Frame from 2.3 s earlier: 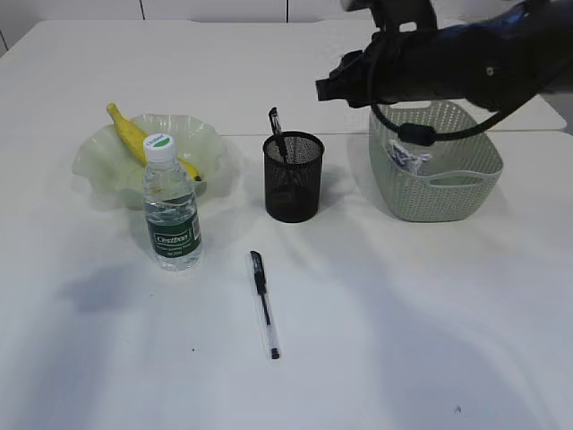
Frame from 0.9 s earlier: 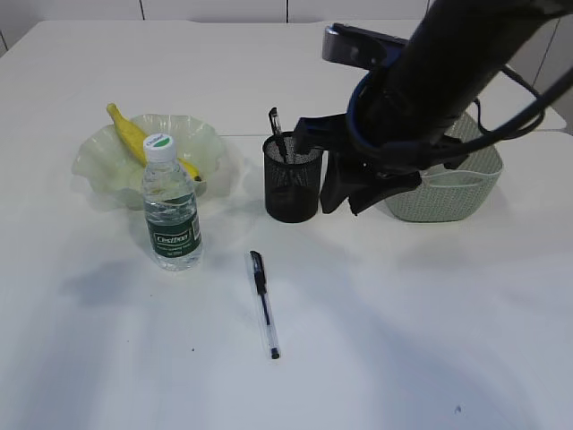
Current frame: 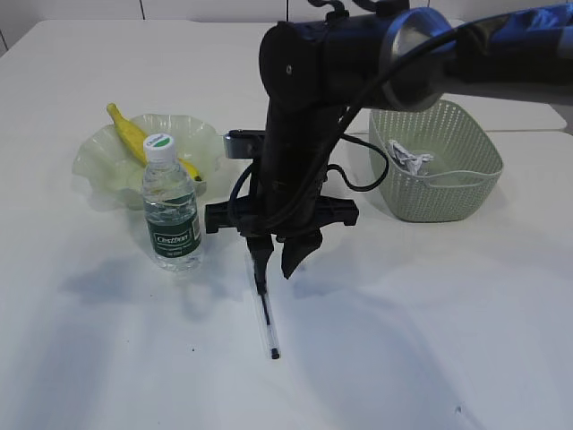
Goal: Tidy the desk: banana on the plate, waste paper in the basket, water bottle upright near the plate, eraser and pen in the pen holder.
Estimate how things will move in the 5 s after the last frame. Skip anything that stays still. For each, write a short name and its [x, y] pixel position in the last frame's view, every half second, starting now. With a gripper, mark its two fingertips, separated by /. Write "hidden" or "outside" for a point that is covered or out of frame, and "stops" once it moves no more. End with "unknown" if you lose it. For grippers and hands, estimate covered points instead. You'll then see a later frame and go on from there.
black and clear pen: [265, 305] [265, 305] [265, 305] [265, 305] [265, 306] [283, 309] [306, 283] [316, 232] [322, 176] [328, 120] [310, 97]
robot's right gripper: [259, 269]/[282, 268] [247, 280]/[268, 278] [248, 285]/[268, 284] [249, 293]/[269, 292] [255, 293]/[264, 293] [273, 301]/[276, 300] [284, 257]/[288, 255] [349, 295]/[352, 293] [347, 225]/[350, 224] [326, 116]/[330, 116] [302, 91]/[305, 90]

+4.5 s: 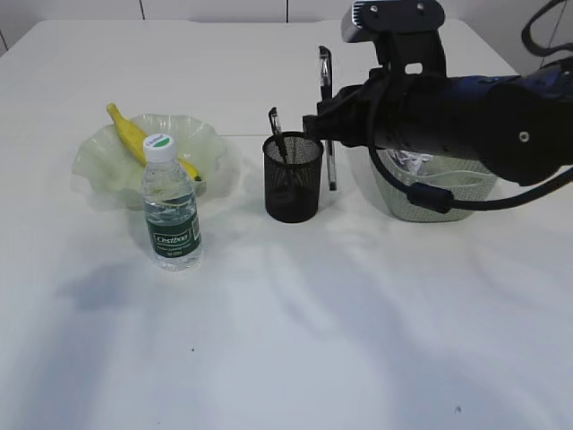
black and clear pen: [329, 118] [310, 96] [300, 88] [300, 106] [298, 128] [299, 135] [283, 160] stops
robot's right gripper: [326, 114]/[329, 113] [301, 90]/[304, 89] [310, 71]/[313, 70] [297, 96]/[300, 95] [298, 113]/[301, 112] [299, 121]/[304, 120] [295, 124]/[308, 119] [312, 130]/[326, 125] [368, 133]/[384, 127] [435, 172]/[465, 166] [526, 193]/[565, 193]

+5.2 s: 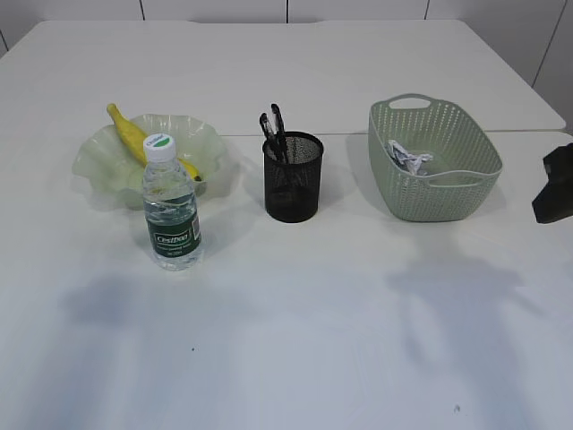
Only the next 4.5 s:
robot's right gripper: [540, 212]/outside outside outside stops

